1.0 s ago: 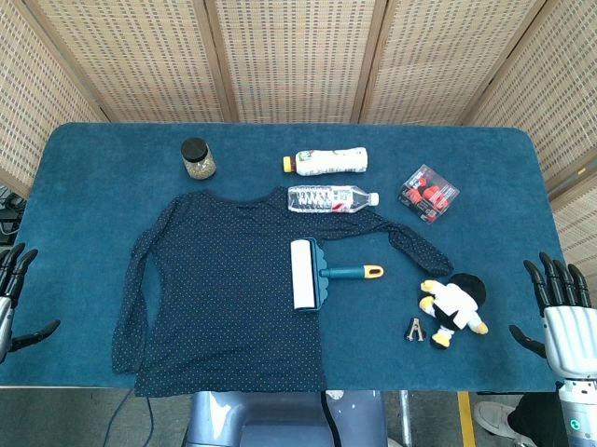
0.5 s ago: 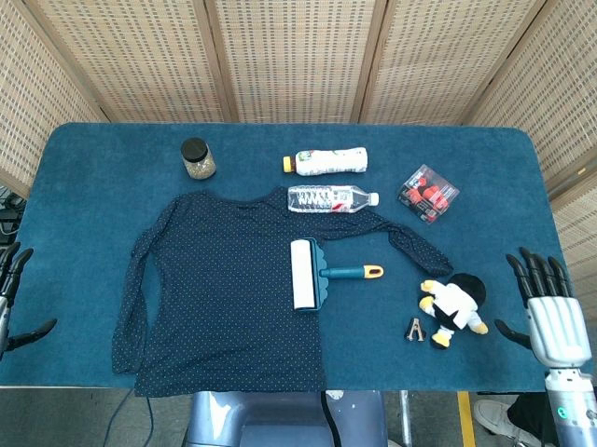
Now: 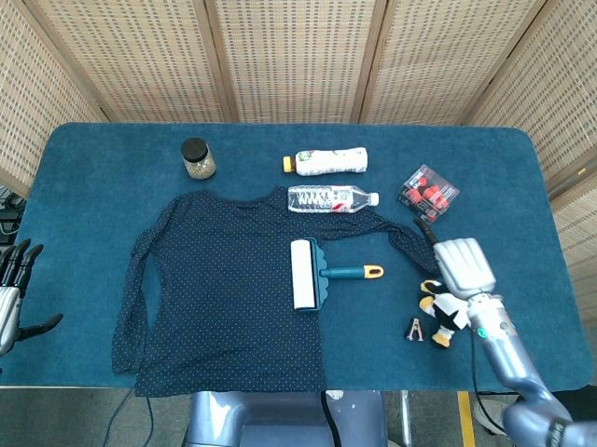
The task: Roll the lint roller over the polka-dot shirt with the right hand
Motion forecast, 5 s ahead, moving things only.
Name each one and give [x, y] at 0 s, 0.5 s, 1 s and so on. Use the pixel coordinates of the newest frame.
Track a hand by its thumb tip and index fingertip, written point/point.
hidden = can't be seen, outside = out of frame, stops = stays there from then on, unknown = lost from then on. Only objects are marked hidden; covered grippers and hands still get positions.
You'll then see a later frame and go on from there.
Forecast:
teal and white lint roller: [325, 274] [325, 274] [325, 274] [325, 274] [325, 274] [319, 273] [288, 263] [273, 270] [287, 264] [318, 251] [274, 273]
left robot hand: [63, 315]/[42, 245] [60, 312]/[39, 242] [58, 311]/[35, 241] [57, 311]/[35, 241] [57, 309]/[34, 239] [56, 309]/[33, 239] [55, 307]/[31, 237] stops
right robot hand: [425, 284]/[416, 220] [371, 283]/[360, 236] [352, 284]/[343, 253] [355, 282]/[349, 259] [350, 275]/[346, 261] [343, 271]/[340, 259] [309, 254]/[307, 242] [284, 262]/[283, 250] [295, 260]/[294, 249] [323, 248]/[323, 237] [278, 270]/[277, 260]

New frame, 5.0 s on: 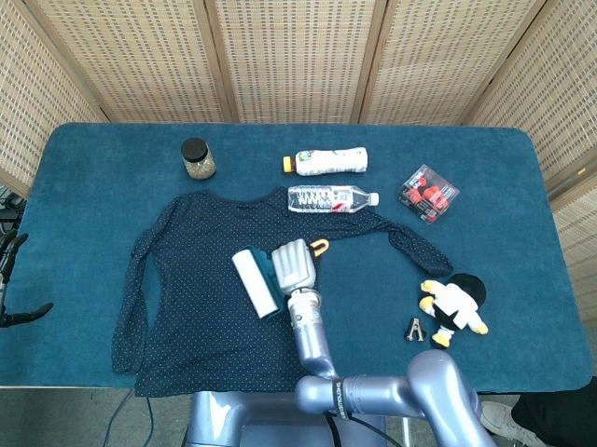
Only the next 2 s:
teal and white lint roller: [274, 273] [280, 269] [321, 248] stops
left robot hand: [52, 304]/[27, 235] [52, 303]/[26, 234] [53, 304]/[29, 235] [56, 311]/[33, 240] [61, 324]/[40, 252]
right robot hand: [278, 270]/[277, 260] [284, 267]/[283, 256] [326, 245]/[326, 234] [358, 254]/[357, 231] [421, 278]/[418, 226]

